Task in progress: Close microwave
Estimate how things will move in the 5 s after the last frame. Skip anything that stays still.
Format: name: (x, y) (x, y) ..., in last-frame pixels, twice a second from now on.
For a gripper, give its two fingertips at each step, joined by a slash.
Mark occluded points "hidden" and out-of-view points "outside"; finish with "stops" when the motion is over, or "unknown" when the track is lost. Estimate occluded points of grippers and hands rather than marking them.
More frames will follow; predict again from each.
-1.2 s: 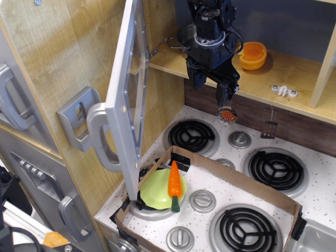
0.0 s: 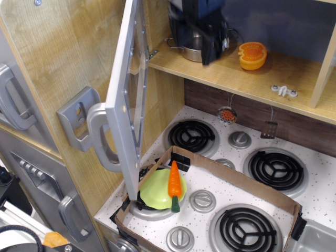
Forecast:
gray microwave door: (131, 81) (131, 81) (131, 81) (131, 81) (131, 81) (144, 82) (166, 77) (189, 72) (209, 62) (223, 54) (227, 50)
black robot gripper: (180, 46)/(208, 64) outside (101, 0)/(127, 12) (87, 21)/(112, 38) (63, 56)/(89, 82) (88, 79)/(113, 103) (127, 88)/(150, 110) (165, 96)/(187, 117) (192, 87)/(214, 108) (208, 74)/(230, 96) (224, 63)/(246, 86)

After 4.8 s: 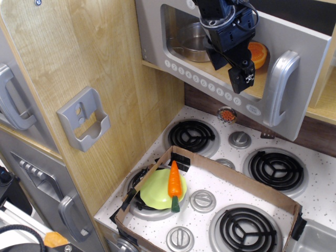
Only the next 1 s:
gray microwave door: (225, 52) (231, 45) (235, 41)
black robot gripper: (219, 68)/(241, 91) (232, 54)/(255, 77) (242, 47)/(264, 71)

